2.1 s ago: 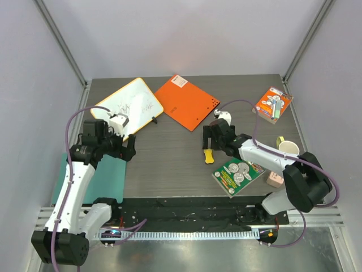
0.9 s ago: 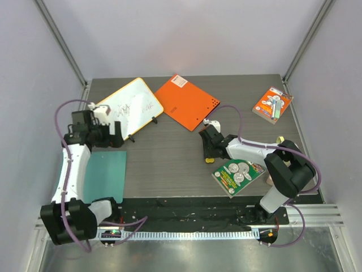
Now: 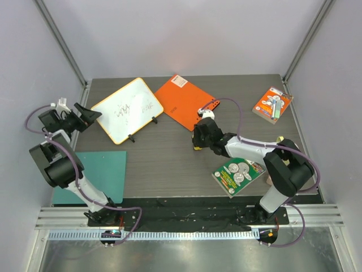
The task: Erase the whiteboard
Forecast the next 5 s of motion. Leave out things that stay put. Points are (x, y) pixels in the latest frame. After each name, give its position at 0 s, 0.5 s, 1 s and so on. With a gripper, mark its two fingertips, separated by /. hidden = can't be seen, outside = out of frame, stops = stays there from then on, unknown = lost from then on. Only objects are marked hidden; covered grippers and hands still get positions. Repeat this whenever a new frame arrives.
yellow bone-shaped eraser: (197, 143) (185, 133) (170, 122) (156, 110) (150, 108) (148, 107) (141, 106) (128, 109) (133, 106) (143, 99) (139, 98)
robot's left gripper: (93, 122)/(100, 114) (104, 113)/(107, 110) (108, 109)/(108, 109) (108, 107)/(108, 107) (112, 110)/(112, 110) (111, 114)/(111, 114) (110, 116)/(110, 116) (110, 116)/(110, 116) (112, 114)/(112, 114) (112, 115)/(112, 115) (110, 116)/(110, 116)
robot's right gripper: (196, 141)/(201, 141) (183, 131)/(187, 130) (168, 119)/(172, 118) (152, 104)/(156, 103) (149, 106)/(154, 105) (148, 101)/(152, 100) (140, 101)/(144, 99) (118, 112)/(122, 109) (125, 109)/(130, 107) (143, 95)/(147, 94) (110, 117)/(114, 114)

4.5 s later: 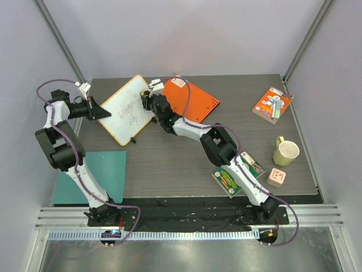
yellow bone-shaped eraser: (144, 98) (139, 98) (133, 98) (142, 95) (126, 106) (136, 100) (137, 104) (137, 107) (137, 108) (144, 106) (144, 104)
robot's right gripper: (142, 96)/(146, 94) (110, 117)/(114, 114) (123, 102)/(128, 100) (141, 90)/(146, 89) (118, 108)/(123, 106) (142, 94)/(146, 94) (145, 102)/(149, 103) (133, 104)/(136, 107) (140, 104)/(143, 107) (143, 102)/(146, 104) (144, 99)/(147, 102)

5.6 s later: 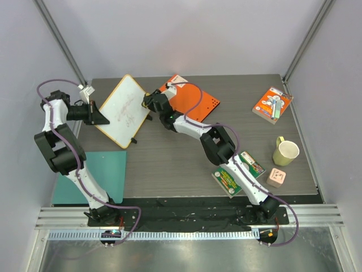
yellow bone-shaped eraser: (146, 100) (139, 113) (133, 117) (127, 123) (126, 128) (132, 119) (134, 116) (134, 117) (135, 115) (135, 114) (132, 120)
robot's right gripper: (145, 98)/(148, 99) (137, 111)/(140, 113) (132, 114)/(136, 115) (125, 121)/(129, 122) (125, 127)/(129, 128) (134, 114)/(138, 115) (133, 113)/(138, 114) (131, 117)/(135, 118) (135, 112)/(139, 113) (136, 107)/(140, 108) (130, 119)/(134, 120)

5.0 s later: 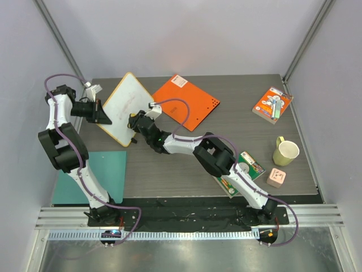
yellow bone-shaped eraser: (131, 121) (130, 126) (134, 125) (139, 119) (131, 114) (121, 112) (120, 112) (121, 118) (122, 120) (122, 114) (131, 96)
robot's right gripper: (130, 119)/(134, 120) (129, 124)/(133, 126) (132, 124)/(136, 126) (143, 113)/(147, 115) (128, 113)/(133, 115) (116, 104)/(120, 105) (118, 108)/(122, 109) (121, 116)/(125, 118) (122, 119)/(126, 121) (121, 110)/(126, 111) (131, 84)/(134, 85)

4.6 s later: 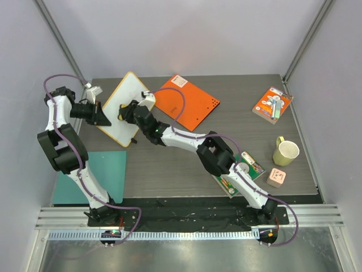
yellow bone-shaped eraser: (122, 112) (132, 93) (128, 102) (126, 106) (134, 102) (141, 102) (139, 108) (132, 101) (128, 100) (129, 108) (120, 110)
robot's right gripper: (122, 108)/(126, 109) (132, 83)/(135, 84) (129, 99)/(133, 100) (123, 105)/(128, 105) (137, 85)/(140, 86) (141, 103)/(144, 104) (137, 106)/(141, 107) (129, 93)/(133, 95) (126, 101)/(130, 103) (127, 105)/(131, 107) (118, 107)/(122, 109)

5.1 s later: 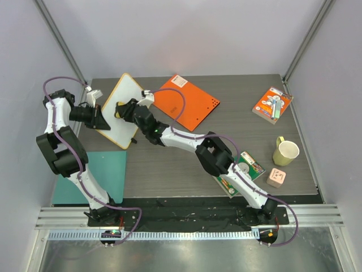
yellow bone-shaped eraser: (119, 110) (118, 117) (120, 120) (121, 122) (117, 115) (123, 114) (142, 130) (158, 134) (165, 138) (167, 142) (168, 142)
robot's right gripper: (117, 108)/(121, 109) (116, 114)/(120, 115) (120, 119)/(124, 121) (119, 119)/(124, 120) (115, 113)/(120, 113) (119, 106)/(124, 107) (140, 125)/(144, 125) (157, 128)/(162, 128) (167, 137)/(171, 137) stops

